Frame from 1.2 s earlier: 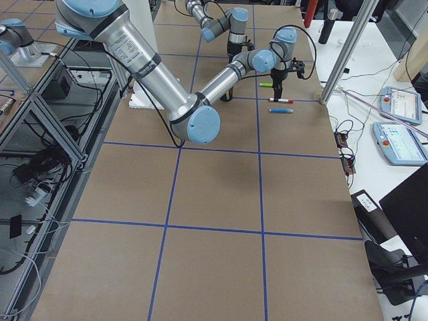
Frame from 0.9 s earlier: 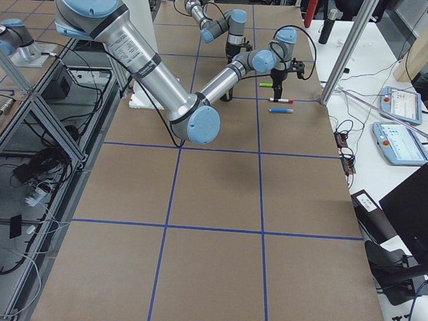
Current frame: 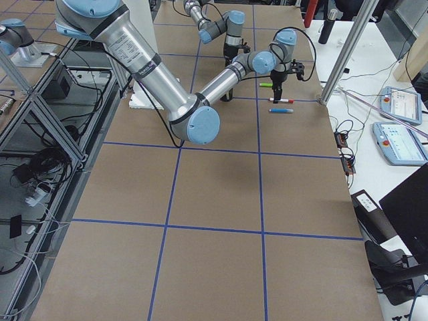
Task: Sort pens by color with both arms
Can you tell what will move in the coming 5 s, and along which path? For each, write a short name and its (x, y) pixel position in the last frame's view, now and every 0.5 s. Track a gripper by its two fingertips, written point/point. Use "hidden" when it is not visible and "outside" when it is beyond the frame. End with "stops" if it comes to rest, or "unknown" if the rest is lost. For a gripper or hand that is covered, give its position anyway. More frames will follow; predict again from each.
black mesh pen cup: (226, 91) (226, 92) (226, 92) (228, 93) (231, 94) (234, 95) stops
yellow pen: hidden hidden hidden hidden hidden (270, 47) hidden hidden hidden hidden (278, 79)
robot's left gripper: (226, 78)/(226, 80) (226, 79)/(226, 80) (226, 75)/(226, 76) (237, 66)/(237, 66) (252, 50)/(253, 50) (265, 45)/(267, 45) (275, 53)/(277, 53) (278, 63)/(280, 63) (275, 67)/(277, 68) (270, 67)/(275, 70) (263, 63)/(268, 68)

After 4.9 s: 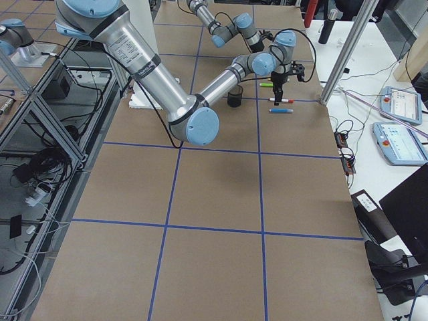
robot's left gripper: (265, 65)/(270, 69) (260, 49)/(261, 57) (263, 25)/(261, 34) (265, 2)/(261, 11) outside outside outside outside outside stops
robot's right gripper: (274, 93)/(276, 105) (272, 98)/(275, 112) (268, 118)/(272, 132) (263, 154)/(270, 171) (252, 188)/(258, 210) (244, 199)/(249, 223) (246, 199)/(250, 222) (248, 197)/(252, 221) stops

